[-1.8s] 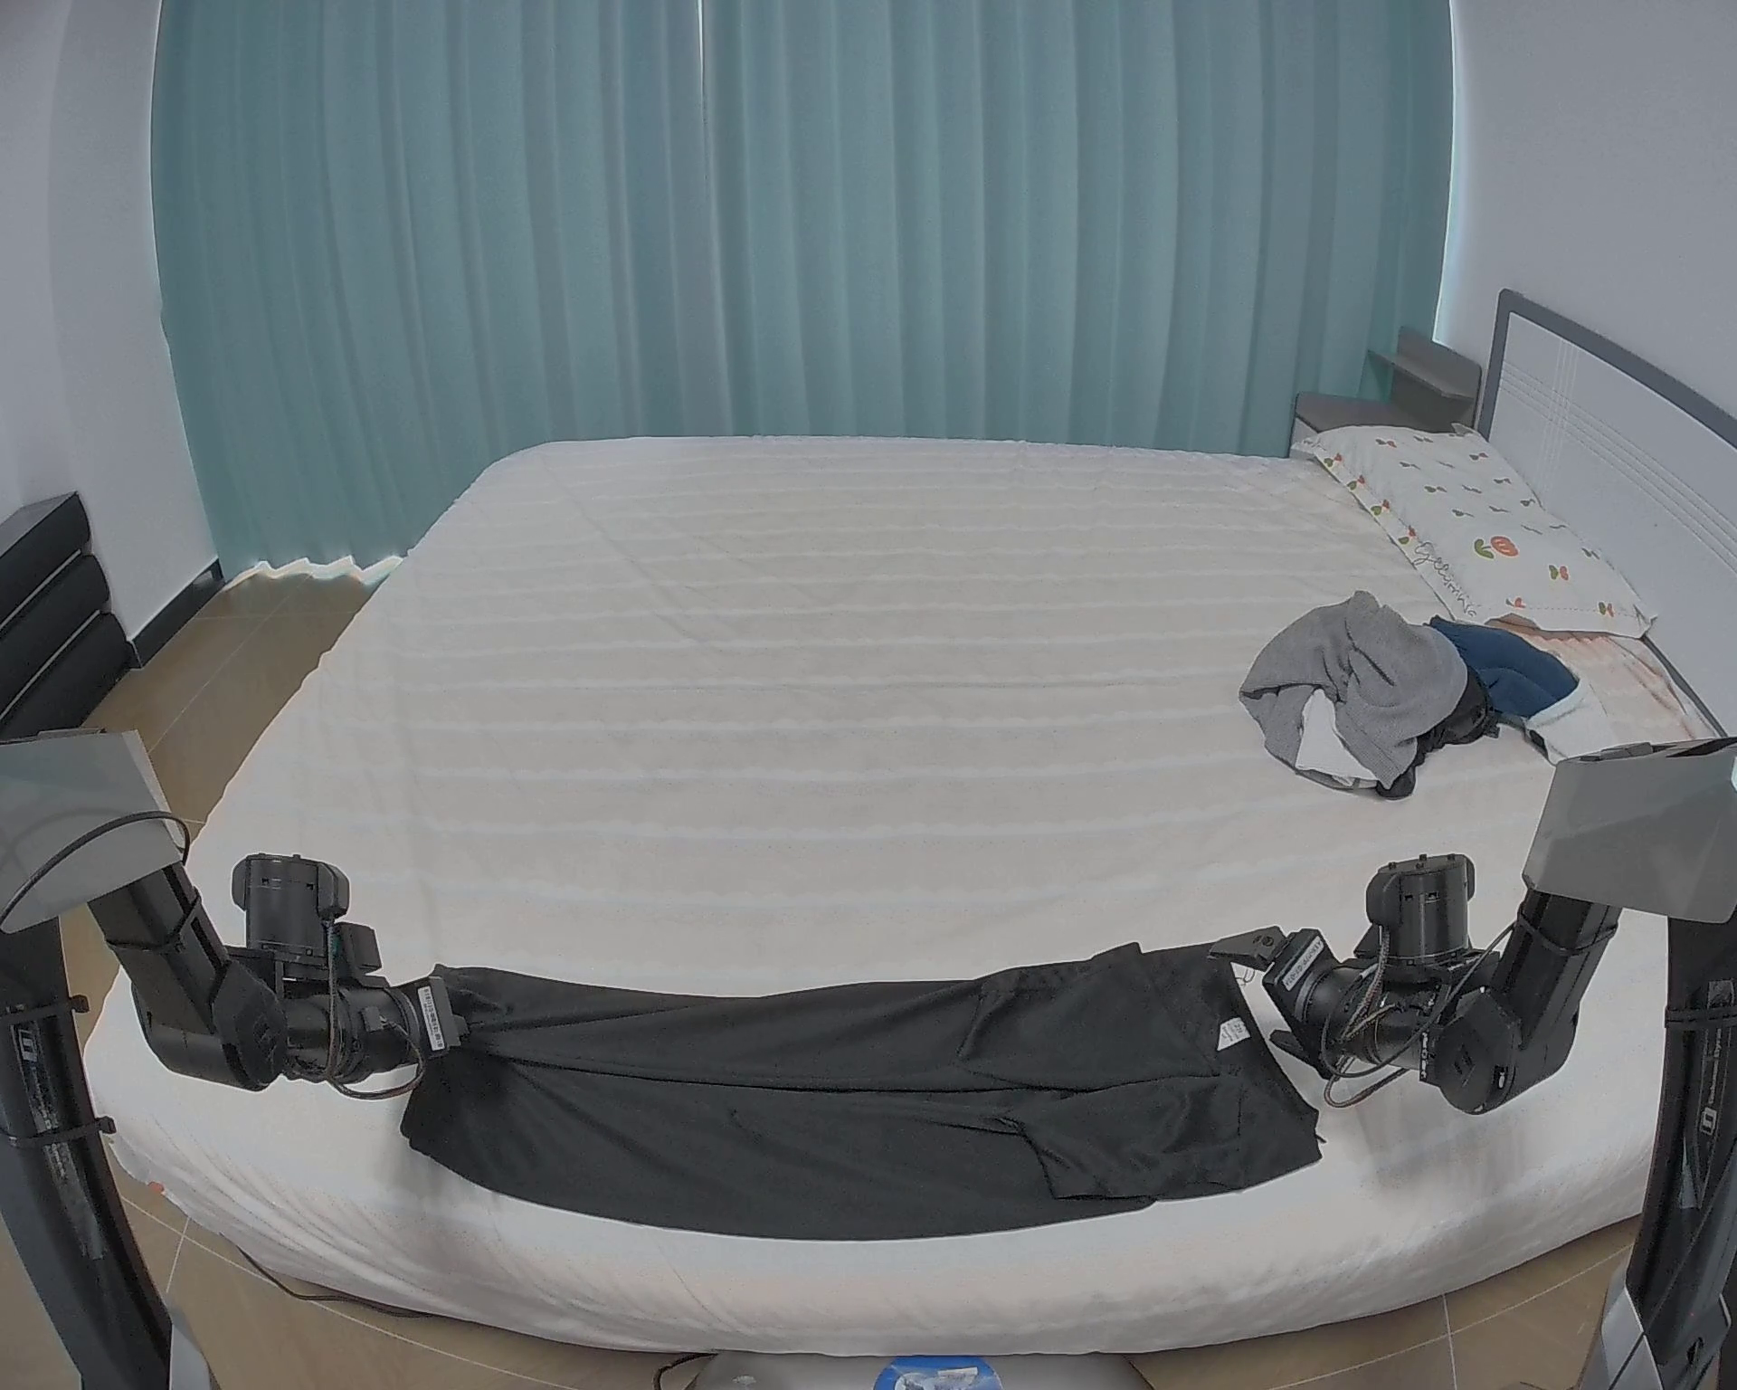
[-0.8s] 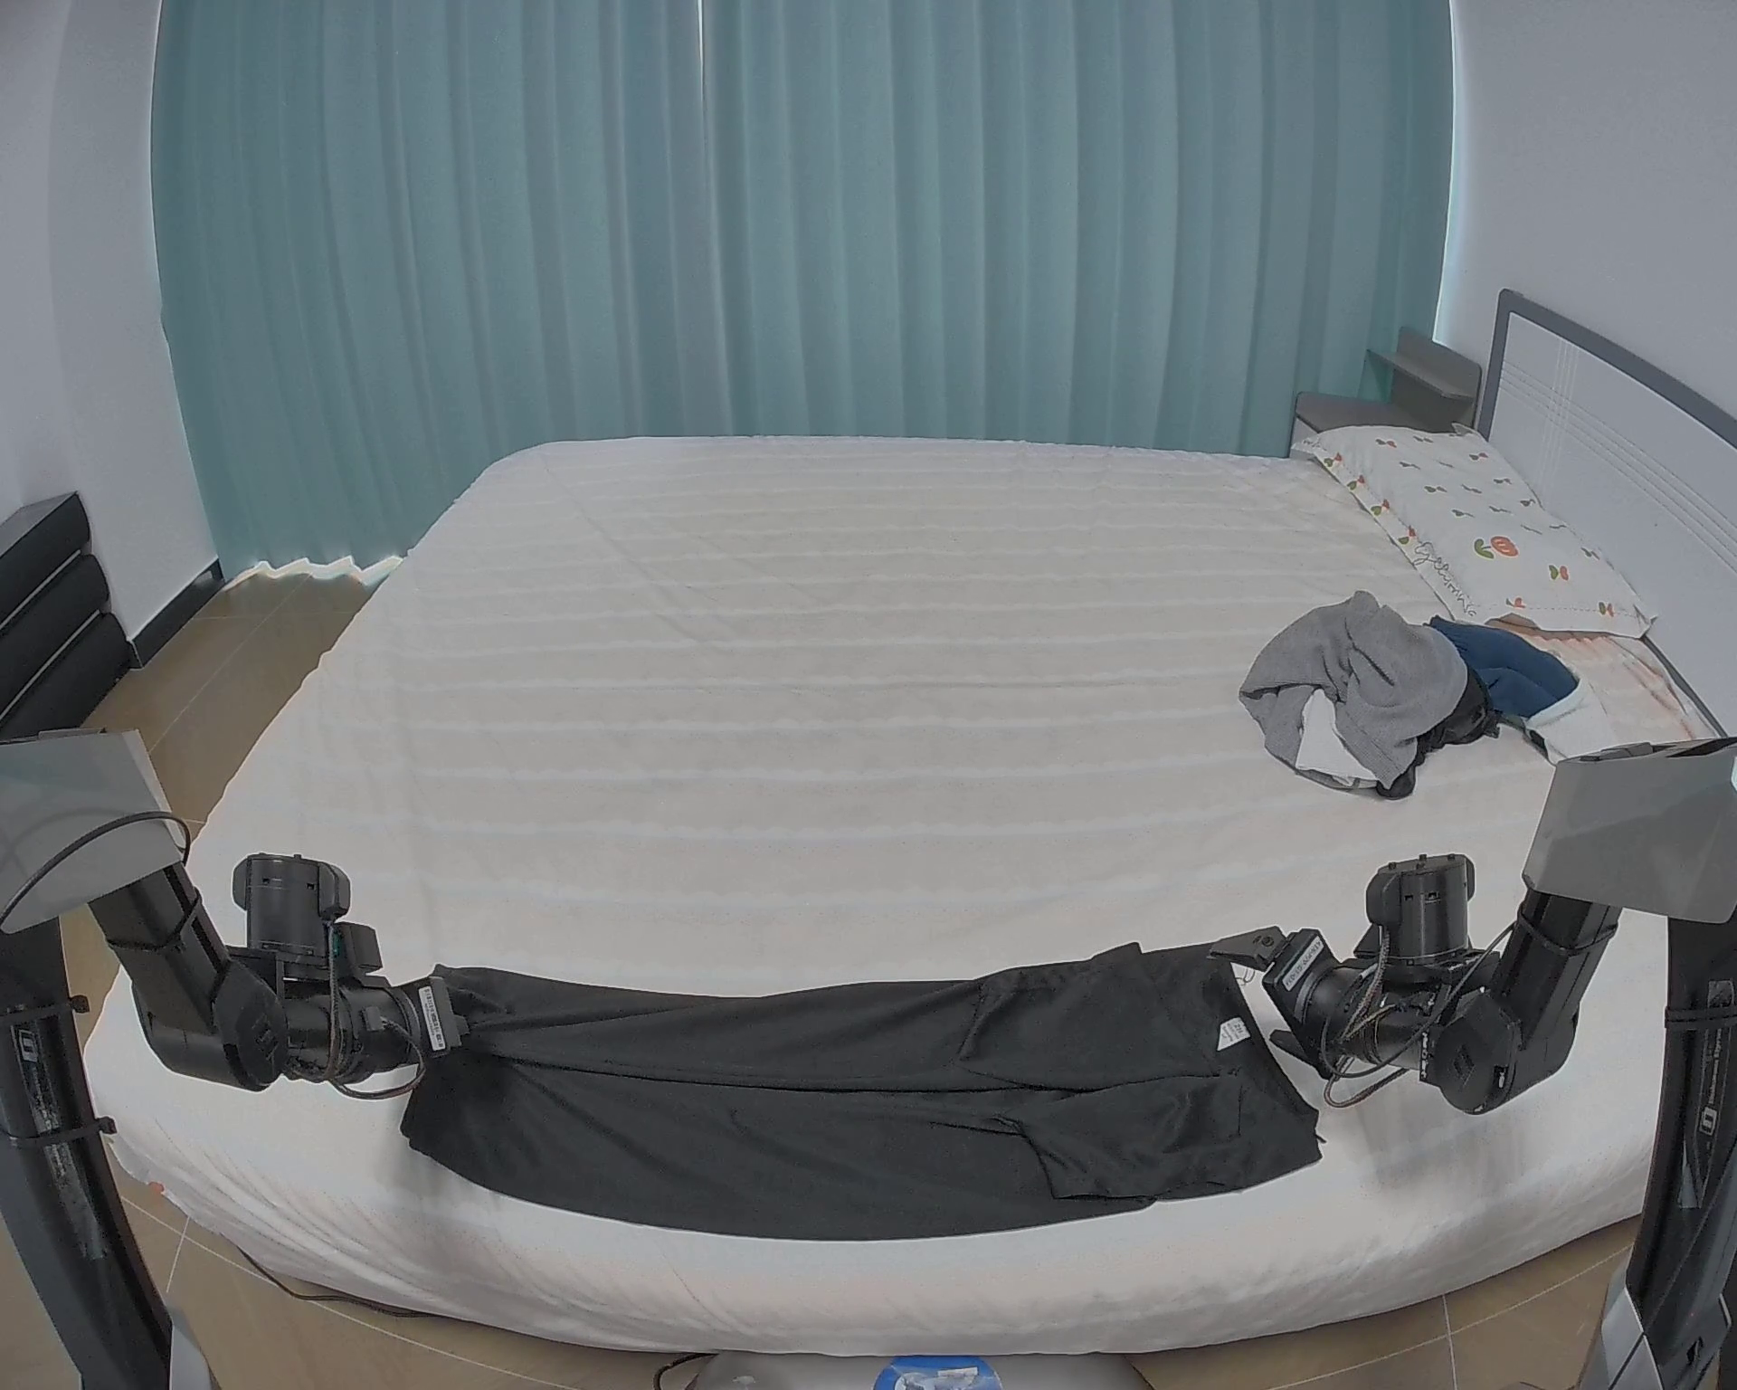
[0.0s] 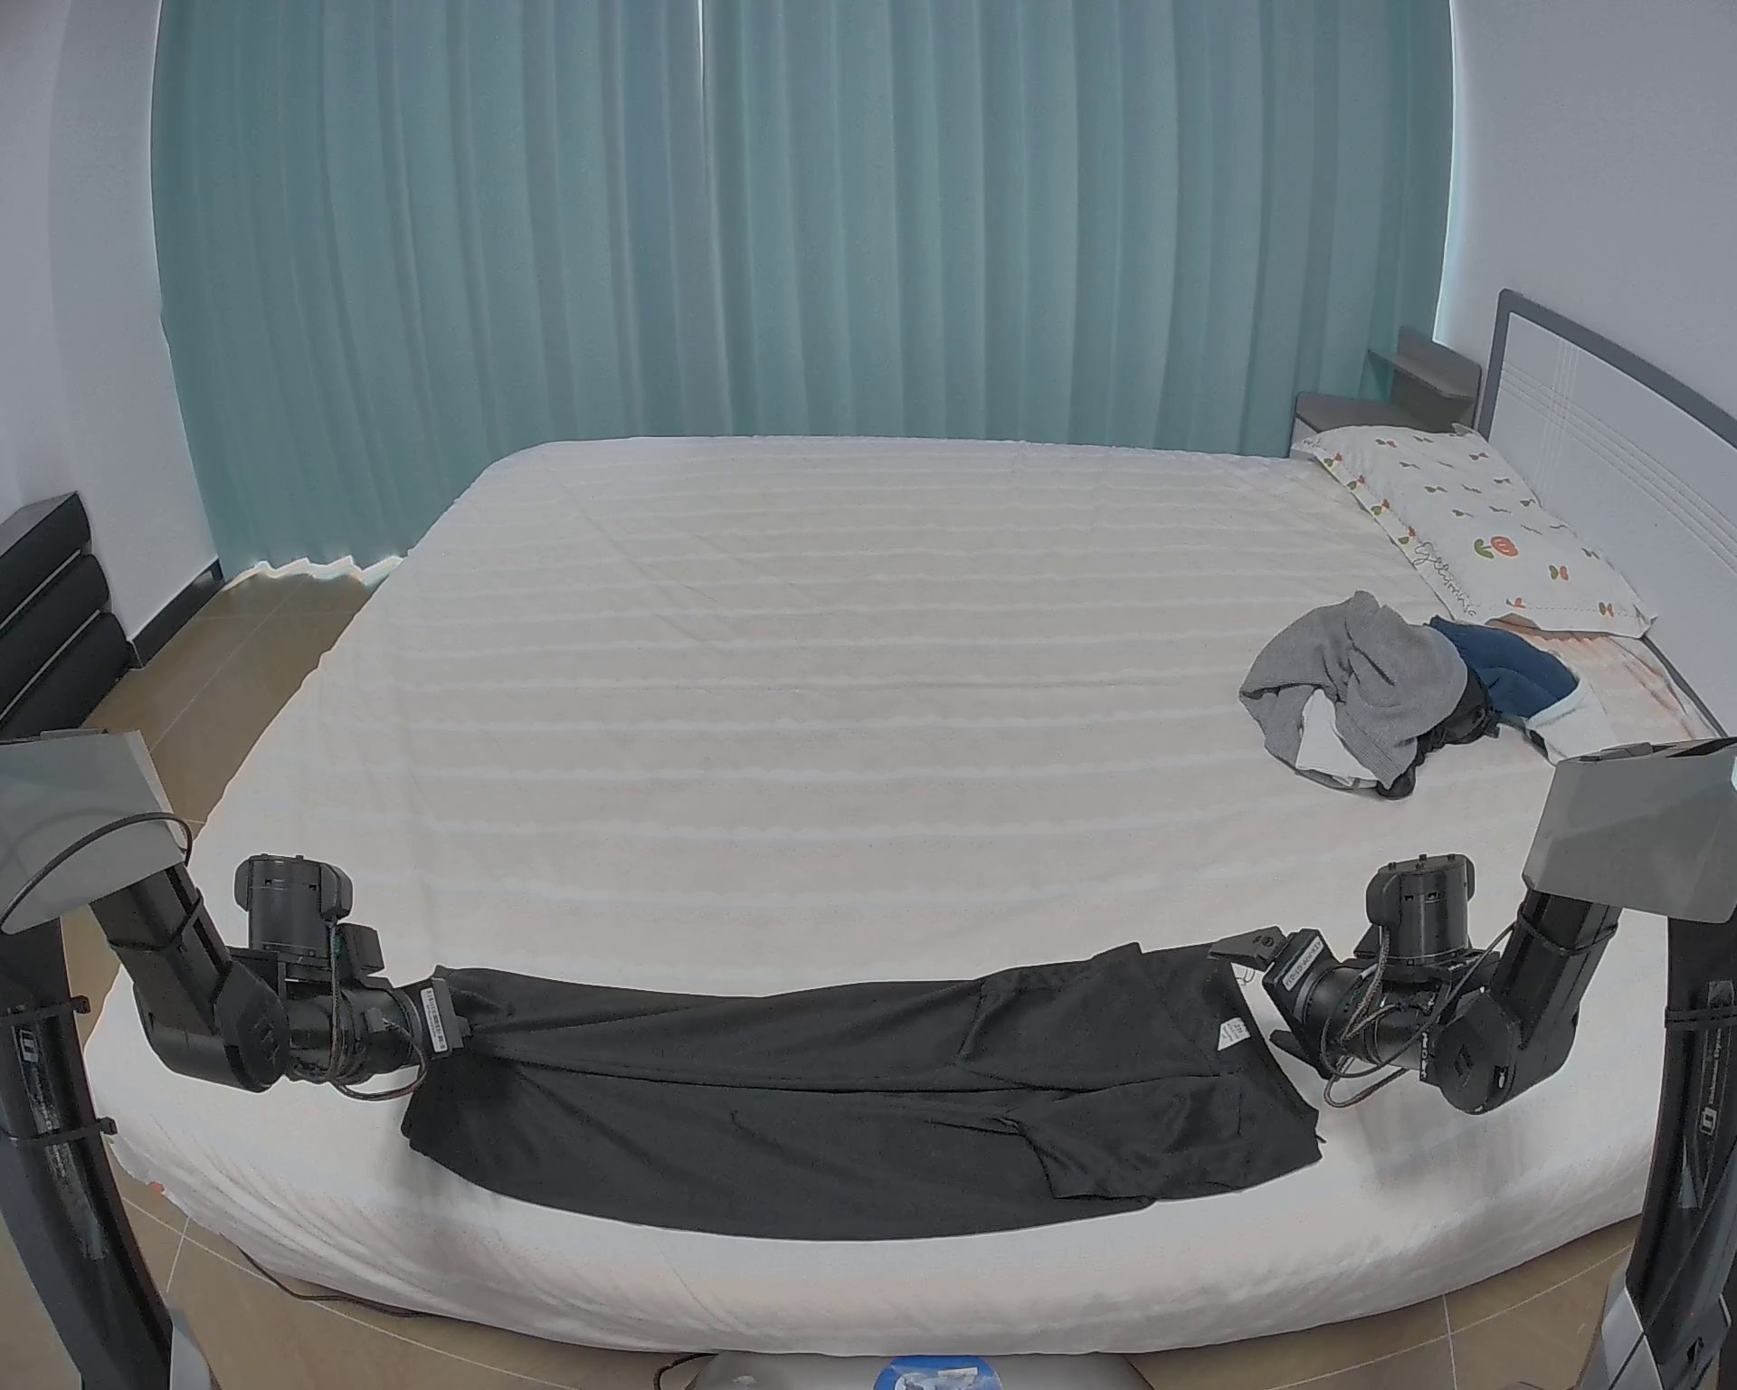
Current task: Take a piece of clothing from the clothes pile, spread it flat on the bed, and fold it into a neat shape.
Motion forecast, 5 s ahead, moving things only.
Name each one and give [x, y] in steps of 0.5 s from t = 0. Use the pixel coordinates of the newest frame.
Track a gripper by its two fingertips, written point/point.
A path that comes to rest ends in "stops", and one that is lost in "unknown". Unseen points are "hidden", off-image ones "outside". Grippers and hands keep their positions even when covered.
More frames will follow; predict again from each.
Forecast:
black trousers: [879, 1097] [877, 1078] [871, 1069] [865, 1060] [821, 1057] [751, 1059] [681, 1062] [665, 1075] [670, 1072] [670, 1072] [673, 1040]
robot's left gripper: [456, 1032]/[464, 1030] [456, 1031]/[464, 1029] [470, 1029]/[478, 1026] [503, 995]/[511, 992] [544, 971]/[553, 967] [628, 949]/[638, 946] [734, 972]/[745, 970] [805, 1002]/[825, 997] [743, 1016]/[865, 961] [627, 1075]/[728, 999] [598, 1069]/[690, 990]

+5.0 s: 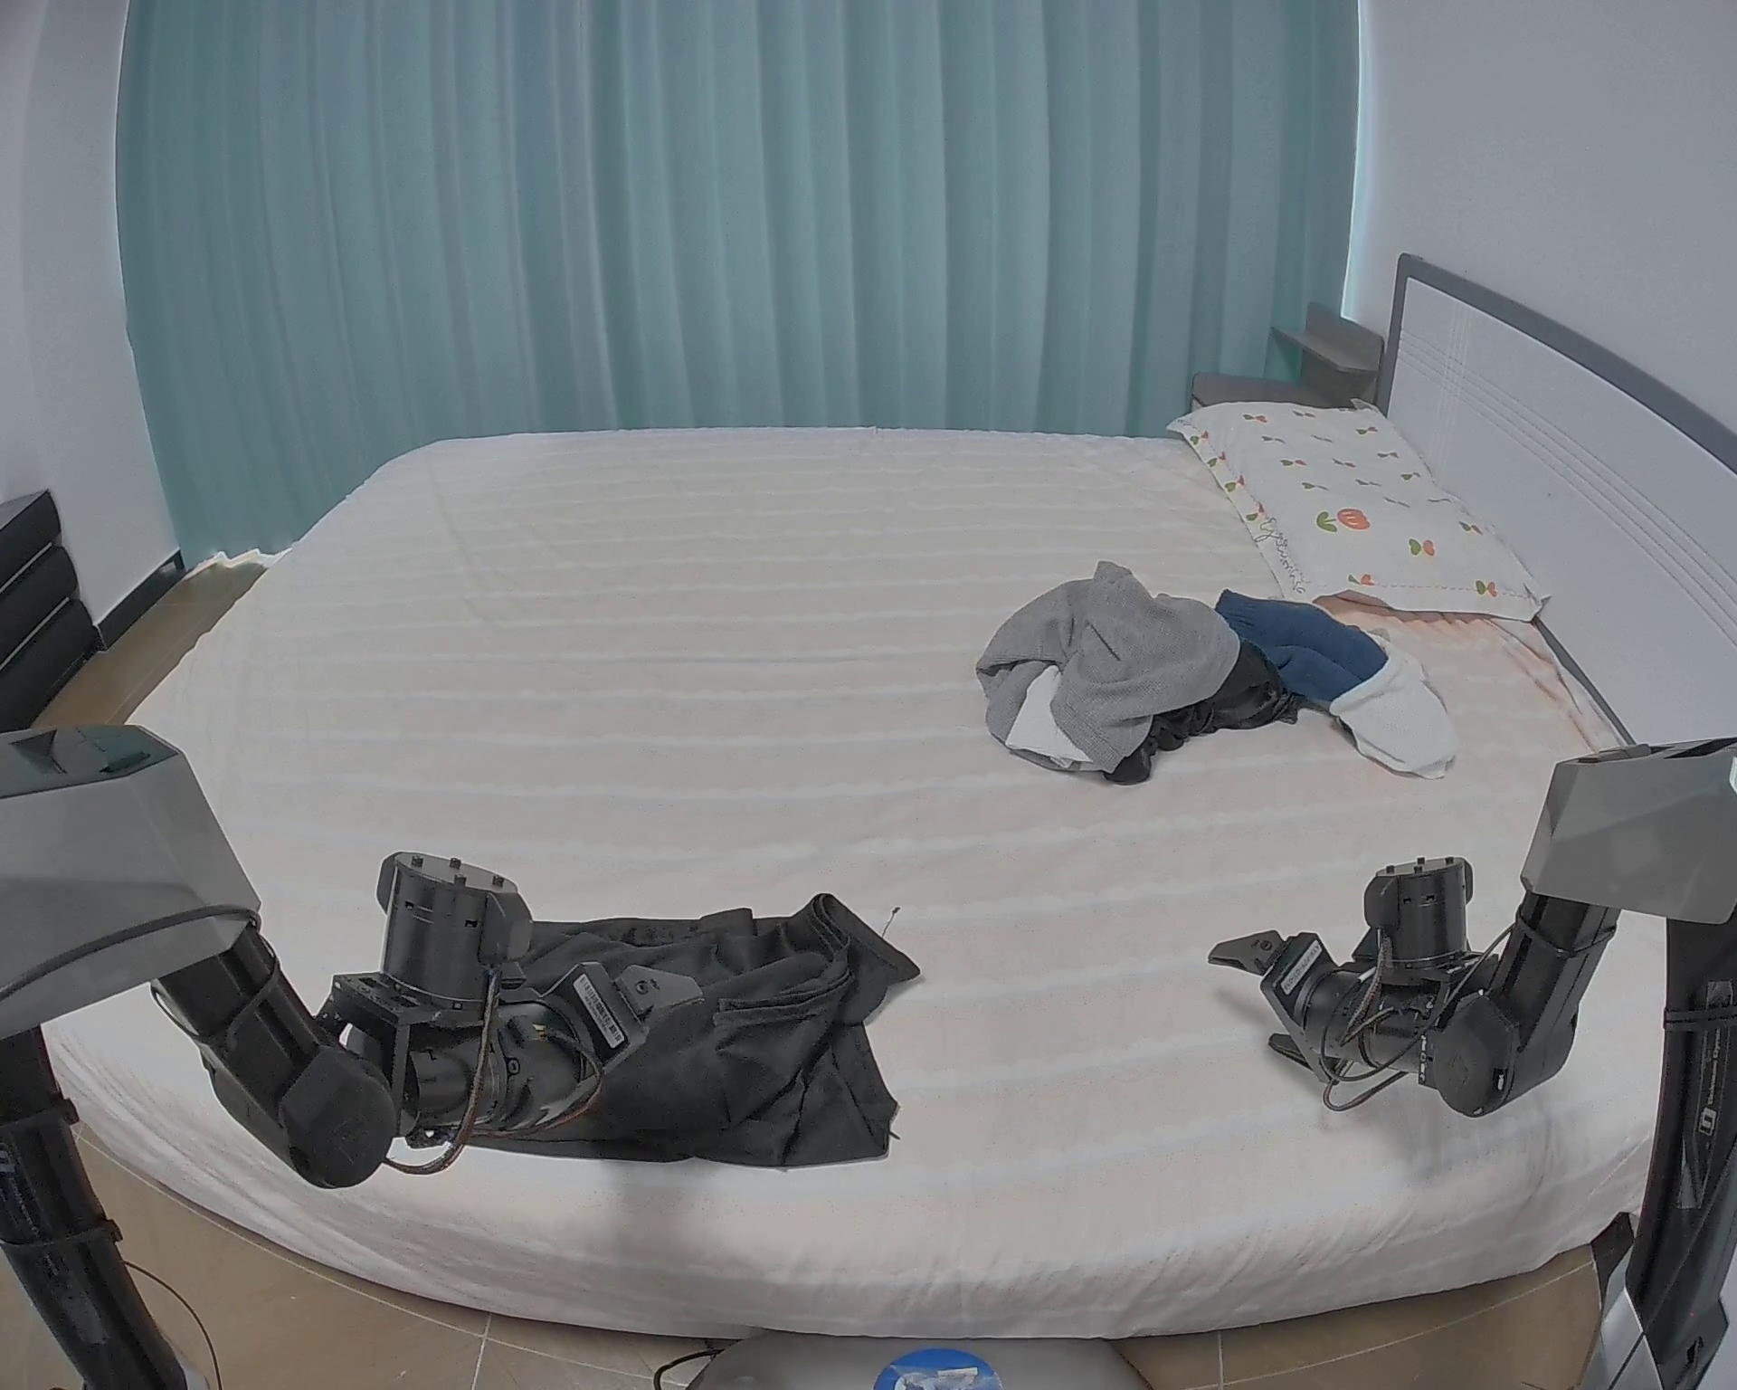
black trousers: [673, 1040] [670, 1029] [768, 1031] [865, 1034] [973, 1037] [999, 1048] stops
robot's left gripper: [598, 1069]/[690, 990] [599, 1062]/[688, 983] [581, 1046]/[665, 964] [574, 1051]/[656, 969] [571, 1061]/[655, 981] [572, 1066]/[656, 987] stops
robot's right gripper: [1220, 943]/[1276, 1027] [1218, 937]/[1272, 1018] [1219, 930]/[1272, 1012] [1159, 945]/[1238, 1017] [1065, 930]/[1179, 965] [1040, 969]/[1163, 984] [1147, 1000]/[1154, 1001] [1218, 1027]/[1224, 1028] [1230, 1050]/[1255, 1054] [1225, 986]/[1324, 1028] [1155, 991]/[1257, 1032]

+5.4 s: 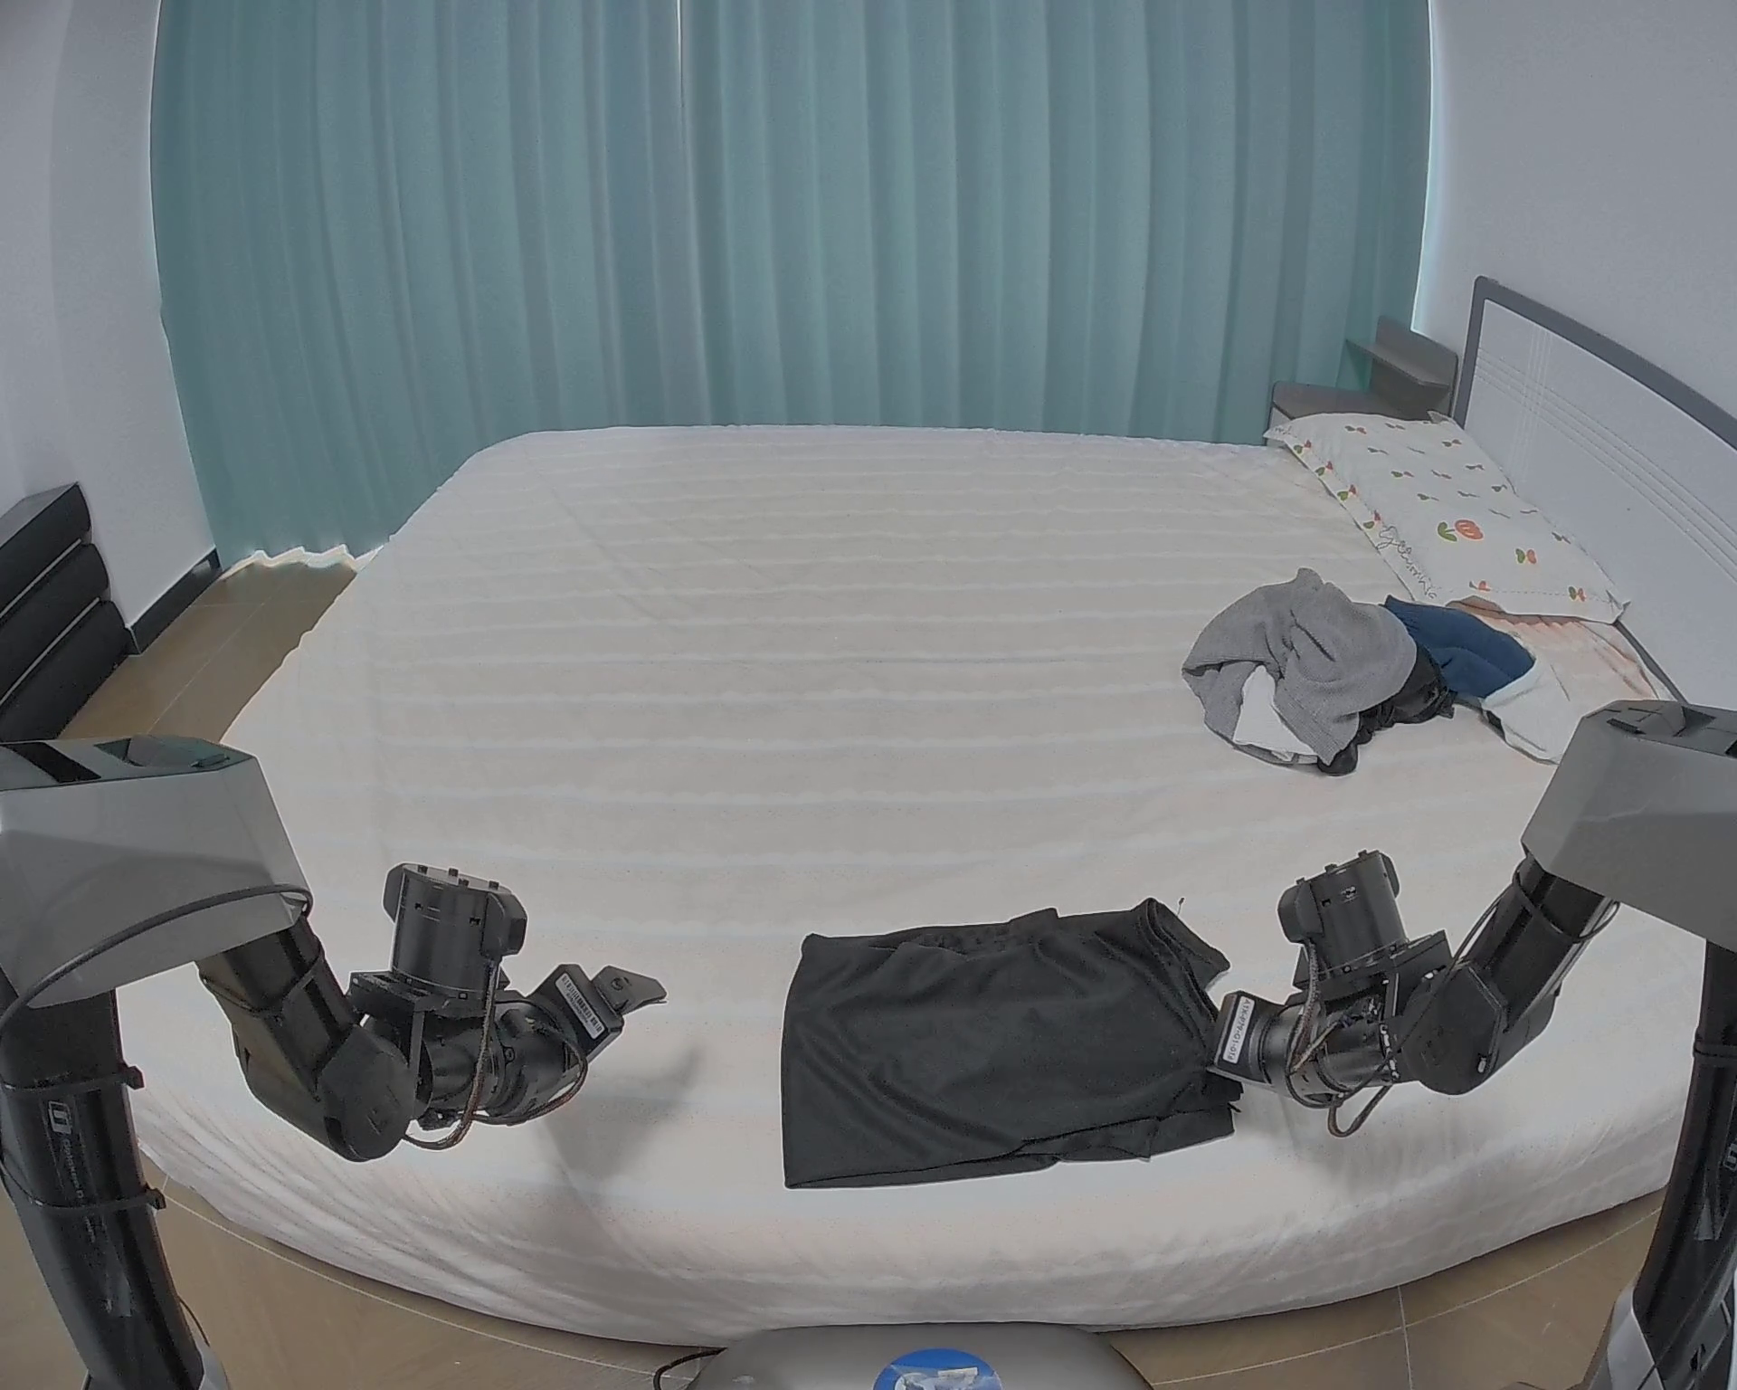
robot's right gripper: [1225, 1053]/[1231, 1055] [1218, 1066]/[1275, 1082] [1182, 922]/[1273, 970] [1129, 889]/[1197, 940] [1193, 911]/[1198, 915] [1211, 901]/[1215, 905] [1186, 882]/[1245, 944] [1203, 984]/[1276, 1042] [1244, 1078]/[1259, 1086] [1269, 1097]/[1274, 1099] [1221, 985]/[1296, 1030]

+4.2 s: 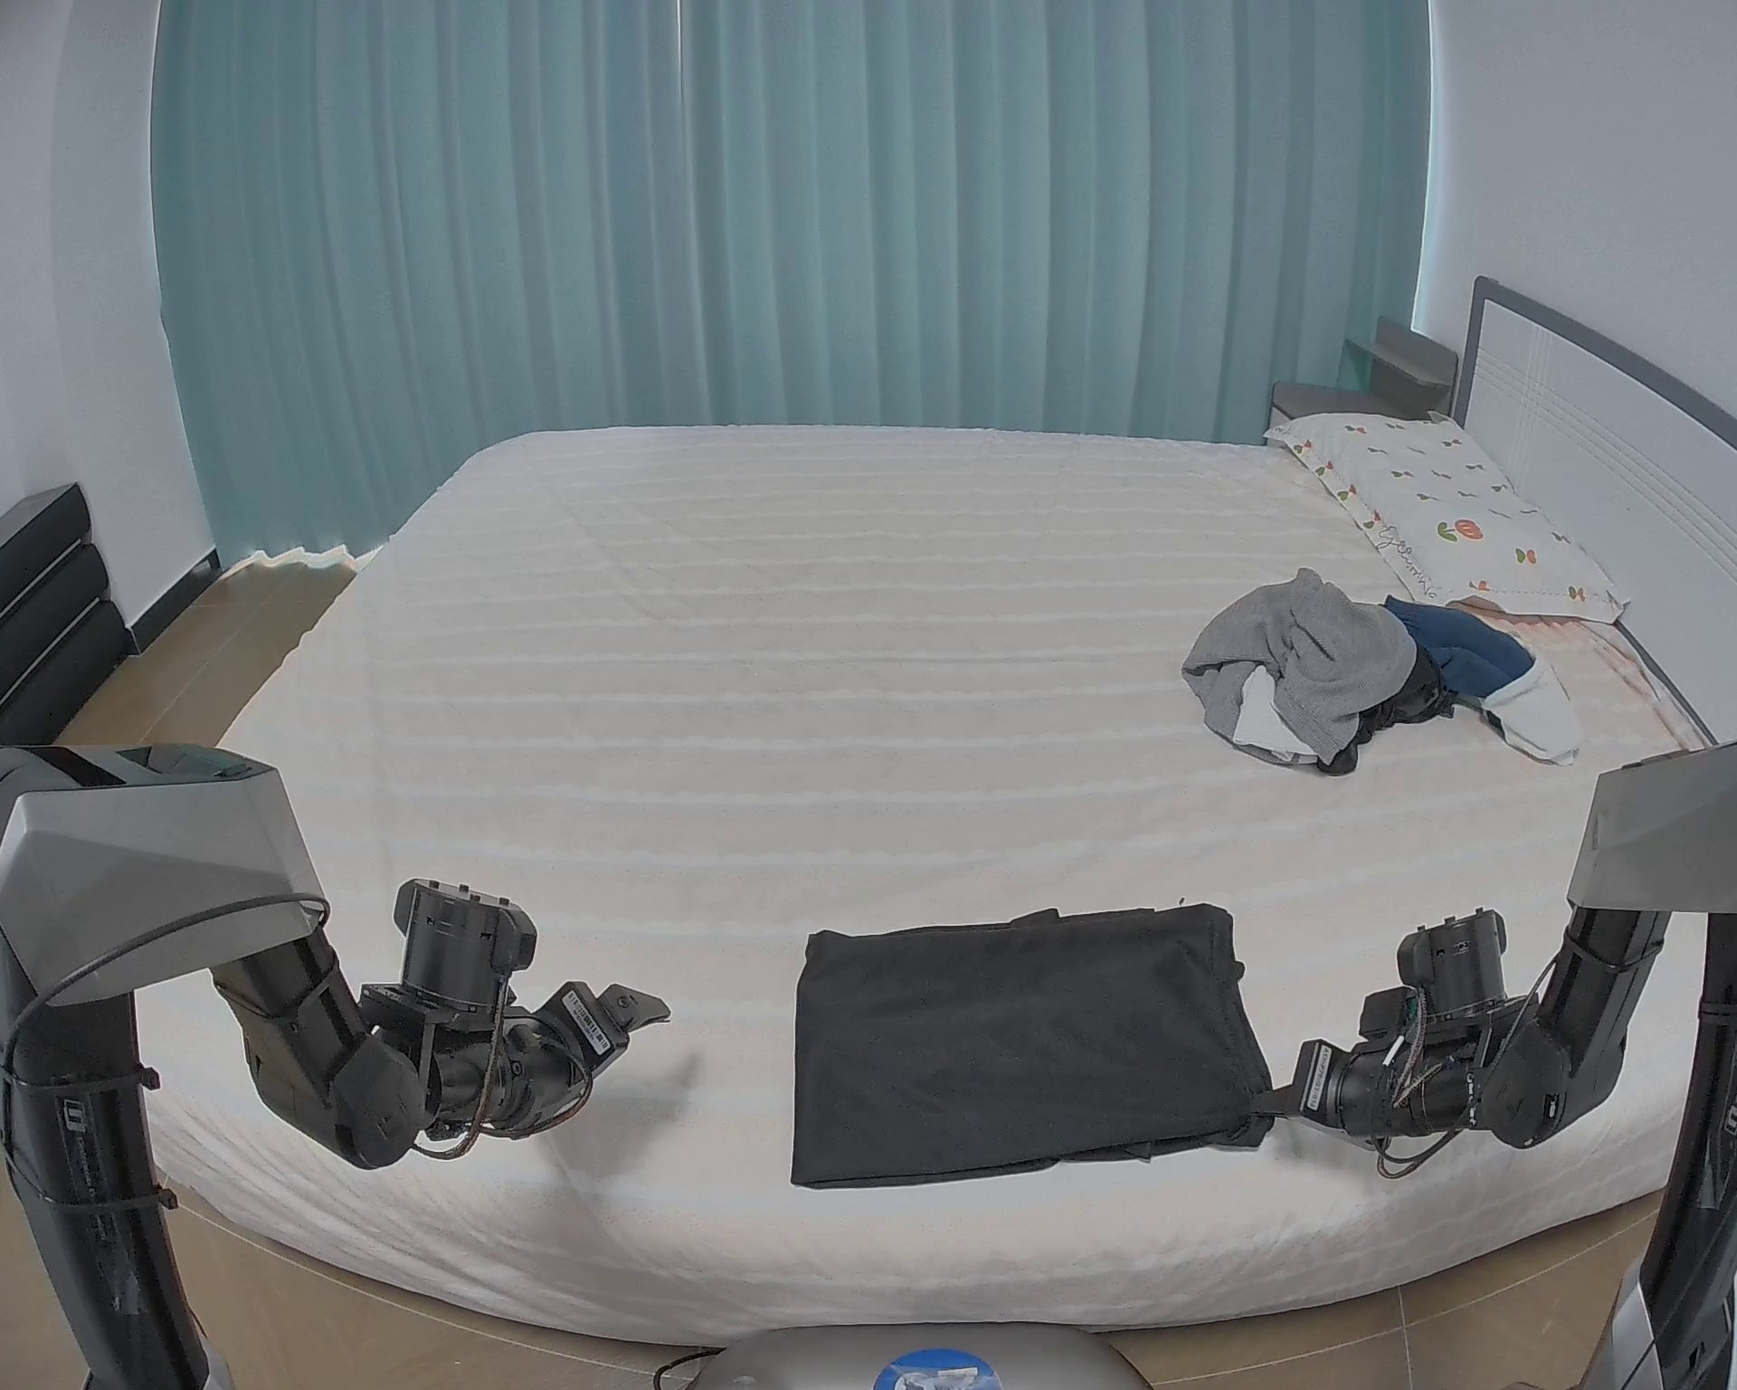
black trousers: [1026, 1045] [1028, 1045] [1030, 1045] [1031, 1045] [1031, 1044] [1031, 1042] [1031, 1042] [1029, 1042] [1001, 1045] [918, 1050] [887, 1060]
robot's left gripper: [577, 1090]/[663, 1014] [577, 1090]/[663, 1014] [577, 1090]/[663, 1014] [577, 1090]/[663, 1014] [578, 1090]/[664, 1015] [578, 1090]/[664, 1015] [585, 1093]/[672, 1018] [611, 1111]/[703, 1039] [638, 1129]/[737, 1062] [643, 1098]/[742, 1029] [619, 1044]/[716, 984]
robot's right gripper: [1262, 1094]/[1266, 1096] [1246, 1078]/[1288, 1094] [1208, 927]/[1280, 978] [1179, 879]/[1237, 929] [1213, 895]/[1216, 898] [1202, 877]/[1234, 911] [1229, 887]/[1282, 966] [1274, 904]/[1307, 998] [1272, 917]/[1306, 1011] stops

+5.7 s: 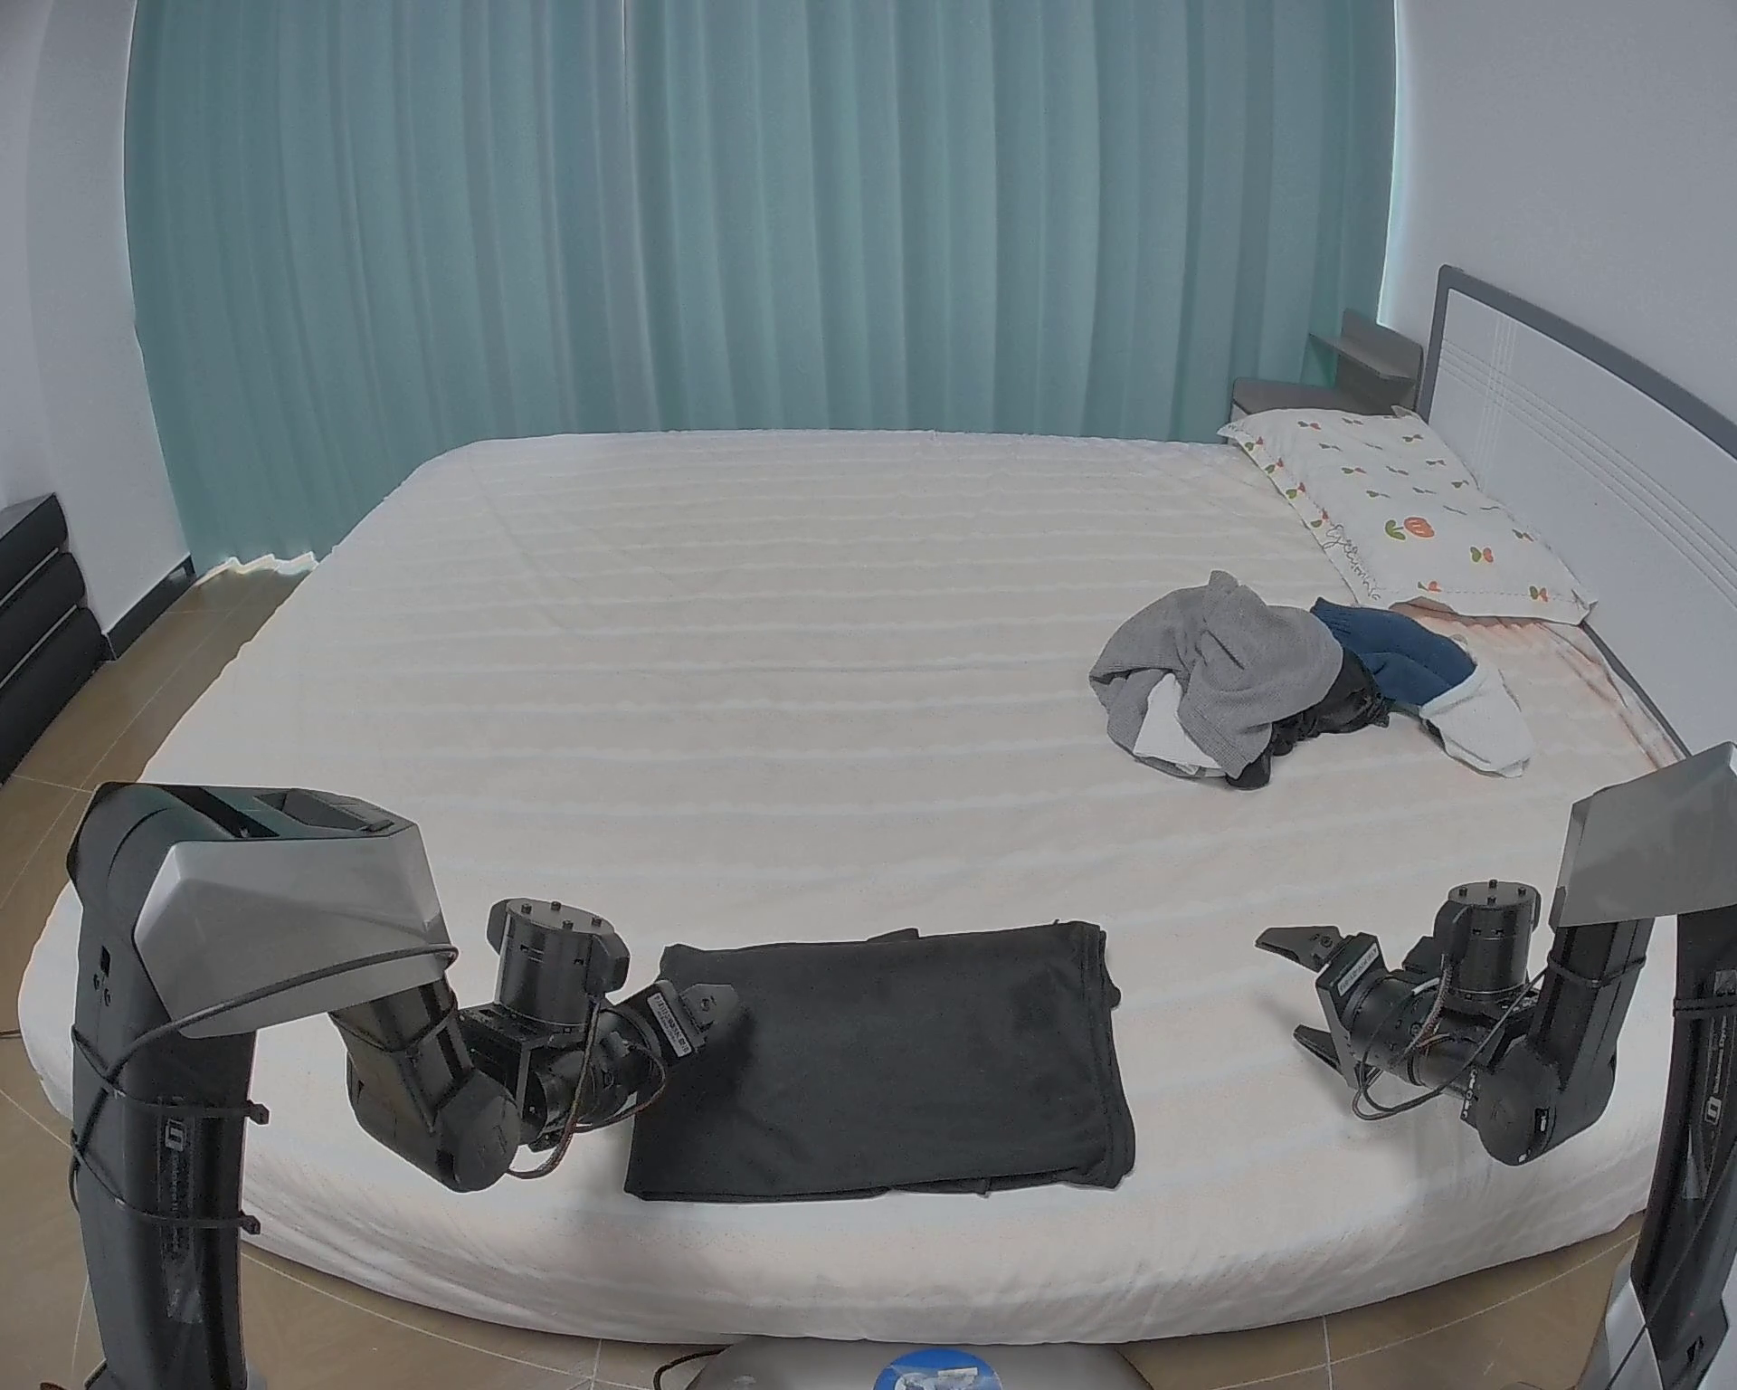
black trousers: [882, 1064] [882, 1064] [875, 1064] [876, 1066] [879, 1069] [875, 1072] [867, 1079] [868, 1089] stops
robot's left gripper: [629, 1052]/[728, 1000] [677, 1037]/[685, 1034] [667, 1037]/[675, 1033] [663, 1036]/[671, 1032] [654, 1033]/[663, 1029] [649, 1038]/[657, 1034] [644, 1041]/[652, 1037] [640, 1053]/[648, 1049] [601, 1087]/[686, 1047] [562, 999]/[662, 935] [500, 865]/[613, 796]
robot's right gripper: [1268, 929]/[1301, 1019] [1267, 935]/[1301, 1025] [1266, 939]/[1301, 1027] [1264, 941]/[1300, 1028] [1261, 947]/[1299, 1033] [1259, 948]/[1297, 1034] [1257, 950]/[1296, 1036] [1248, 952]/[1288, 1038] [1247, 954]/[1287, 1039] [1262, 935]/[1309, 1013] [1354, 879]/[1421, 940]

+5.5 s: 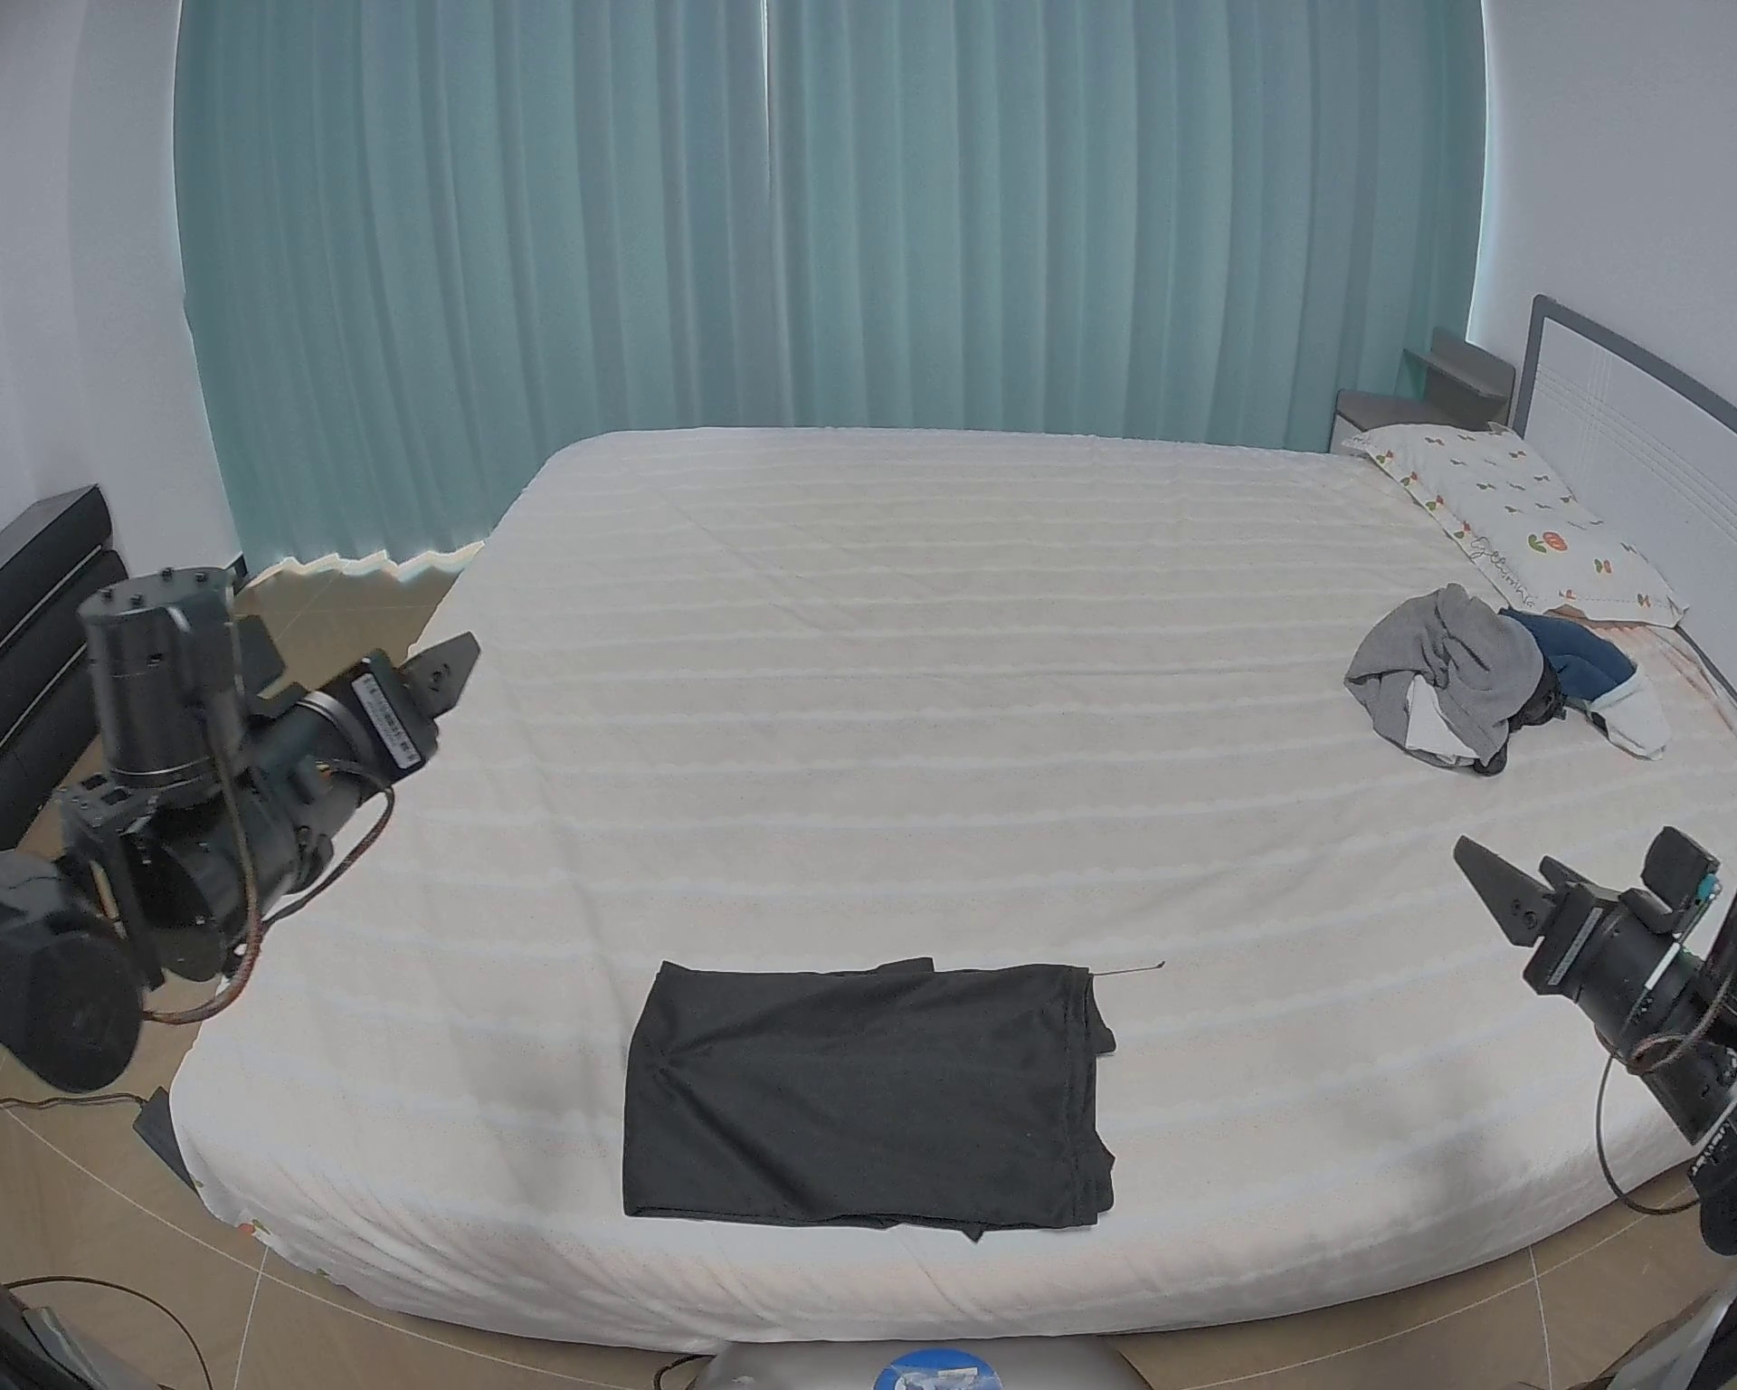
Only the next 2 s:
robot's left gripper: [313, 724]/[441, 646] [63, 784]/[182, 733] outside/[1, 985] outside/[39, 1103] [48, 1134]/[167, 1192]
robot's right gripper: [1489, 833]/[1568, 854] [1583, 1006]/[1662, 988] [1648, 1145]/[1733, 1090] [1689, 1112]/outside [1617, 1183]/[1713, 1122]

